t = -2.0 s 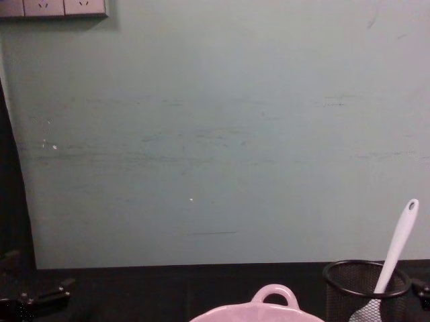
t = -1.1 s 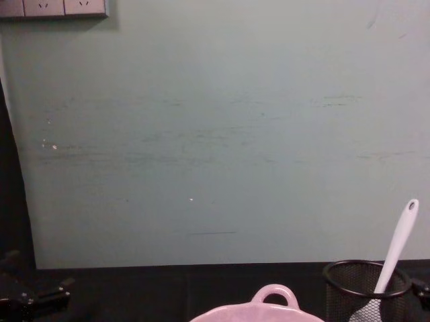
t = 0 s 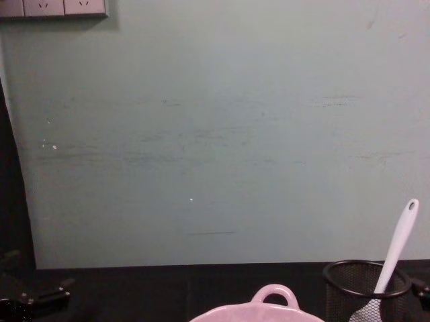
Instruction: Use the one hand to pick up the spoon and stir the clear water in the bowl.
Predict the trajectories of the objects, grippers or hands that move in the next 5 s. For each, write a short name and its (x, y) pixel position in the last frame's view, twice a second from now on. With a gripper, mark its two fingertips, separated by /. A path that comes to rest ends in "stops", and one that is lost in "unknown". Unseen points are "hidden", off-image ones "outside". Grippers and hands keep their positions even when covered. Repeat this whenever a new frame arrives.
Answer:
white silicone spatula: (386, 275) (386, 275) (386, 275) (386, 275) (386, 275) (386, 275) (386, 275) (386, 275) (386, 274) (385, 268) (379, 236)
robot's right gripper: (416, 285)/outside (416, 285)/outside (416, 285)/outside (416, 285)/outside (424, 283)/outside (429, 263)/outside (392, 225)/(425, 246) (377, 211)/(401, 236) (376, 206)/(389, 219) (385, 203)/(389, 205) (374, 173)/(379, 174)

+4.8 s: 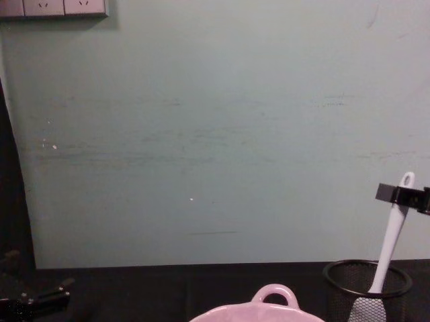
white silicone spatula: (384, 260) (373, 199) (372, 187) (372, 174) (346, 166) (288, 218) (250, 256) (232, 279) (273, 271) (265, 276) (242, 274)
robot's right gripper: (381, 192)/(386, 193) (360, 128)/(364, 127) (351, 97)/(356, 96) (352, 99)/(356, 98) (336, 87)/(341, 87) (264, 132)/(269, 131) (227, 194)/(232, 192) (205, 204)/(210, 202) (259, 196)/(264, 194) (251, 203)/(255, 201) (210, 206)/(216, 204)

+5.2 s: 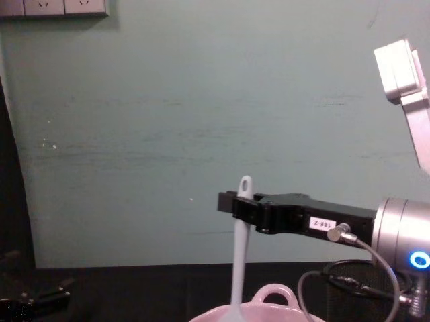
white silicone spatula: (238, 269) (280, 264) (267, 265) (239, 267) (257, 265) (265, 273) (245, 284) (264, 274) (283, 264) (243, 292) (208, 285)
robot's right gripper: (222, 200)/(227, 198) (270, 194)/(275, 192) (241, 203)/(246, 201) (197, 204)/(203, 202) (248, 193)/(253, 192) (257, 200)/(262, 198) (193, 210)/(199, 208) (221, 196)/(227, 194) (263, 197)/(268, 195) (220, 213)/(226, 210) (178, 212)/(185, 210)

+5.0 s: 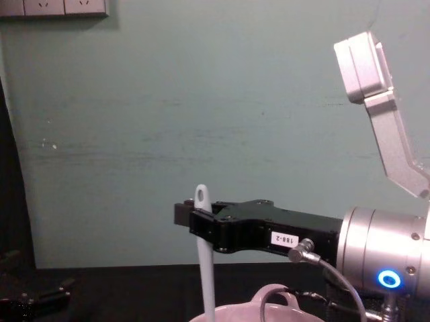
white silicone spatula: (208, 285) (253, 270) (277, 276) (224, 289) (241, 274) (279, 269) (259, 287) (222, 291) (228, 291) (234, 291) (248, 276)
robot's right gripper: (178, 212)/(185, 210) (239, 198)/(244, 197) (256, 206)/(262, 204) (205, 213)/(211, 211) (221, 205)/(227, 203) (264, 202)/(269, 200) (235, 216)/(241, 214) (195, 212)/(201, 209) (244, 194)/(249, 192) (262, 201)/(267, 198) (211, 211)/(216, 209)

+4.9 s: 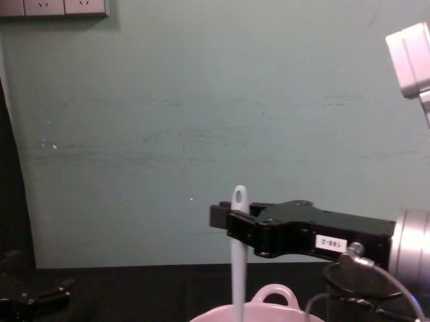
white silicone spatula: (239, 291) (283, 213) (332, 170) (367, 194) (370, 237) (371, 251) (373, 264) (378, 269) (381, 272) stops
robot's right gripper: (215, 214)/(221, 211) (236, 133)/(241, 131) (333, 83)/(338, 83) (352, 125)/(357, 126) (360, 166)/(365, 167) (362, 184)/(366, 185) (366, 197)/(370, 199) (367, 211)/(380, 217) (377, 220)/(408, 231) (421, 237)/outside (417, 252)/outside

